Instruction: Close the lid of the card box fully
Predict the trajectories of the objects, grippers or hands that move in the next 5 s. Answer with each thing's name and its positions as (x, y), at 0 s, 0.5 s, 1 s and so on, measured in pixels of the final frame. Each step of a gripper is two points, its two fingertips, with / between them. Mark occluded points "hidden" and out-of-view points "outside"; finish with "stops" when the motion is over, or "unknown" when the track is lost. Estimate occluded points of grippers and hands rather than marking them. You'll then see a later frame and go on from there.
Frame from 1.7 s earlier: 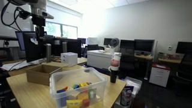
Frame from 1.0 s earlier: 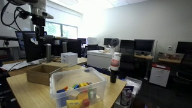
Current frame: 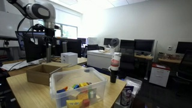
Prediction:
brown cardboard box: (45, 74) (45, 74) (45, 74) (45, 74) (45, 74) (45, 74) (45, 74) (44, 74) (43, 74) (41, 75) (41, 75)
gripper: (53, 50)/(48, 48) (59, 52)/(53, 50) (62, 53)/(56, 52) (63, 55)/(57, 53) (64, 57)/(58, 55) (64, 61)/(60, 60) (63, 64)/(61, 64) (57, 62)/(57, 62) (48, 54)/(48, 54) (56, 55)/(56, 55) (63, 58)/(63, 58)

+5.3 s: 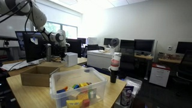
brown cardboard box: (41, 75) (36, 77) (31, 77) (30, 76) (30, 76) (30, 76) (30, 76) (30, 76) (29, 77) (28, 79) (28, 81)
gripper: (63, 61)/(62, 61) (56, 67)/(56, 67) (48, 61)/(48, 61) (42, 56)/(41, 56) (41, 58)/(40, 58) (44, 61)/(44, 62) (42, 61)/(42, 61) (39, 60)/(39, 60) (35, 61)/(35, 61) (33, 64)/(32, 64) (34, 70)/(34, 69)

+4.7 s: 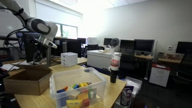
gripper: (33, 67)/(33, 67) (35, 71)/(35, 71) (34, 73)/(33, 73) (32, 74)/(32, 73) (36, 70)/(36, 69) (37, 68)/(37, 68) (30, 69)/(30, 69) (34, 69)/(34, 69) (33, 70)/(33, 70) (36, 74)/(36, 74) (39, 74)/(39, 74)

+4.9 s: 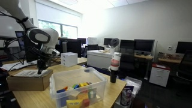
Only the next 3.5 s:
brown cardboard box: (29, 80) (32, 79) (34, 78) (31, 79) (29, 80) (30, 80) stops
gripper: (39, 74)/(39, 74) (42, 72)/(42, 72) (45, 71)/(45, 71) (41, 72)/(41, 72) (41, 73)/(41, 72) (51, 69)/(51, 69) (54, 65)/(54, 65) (50, 54)/(47, 53)

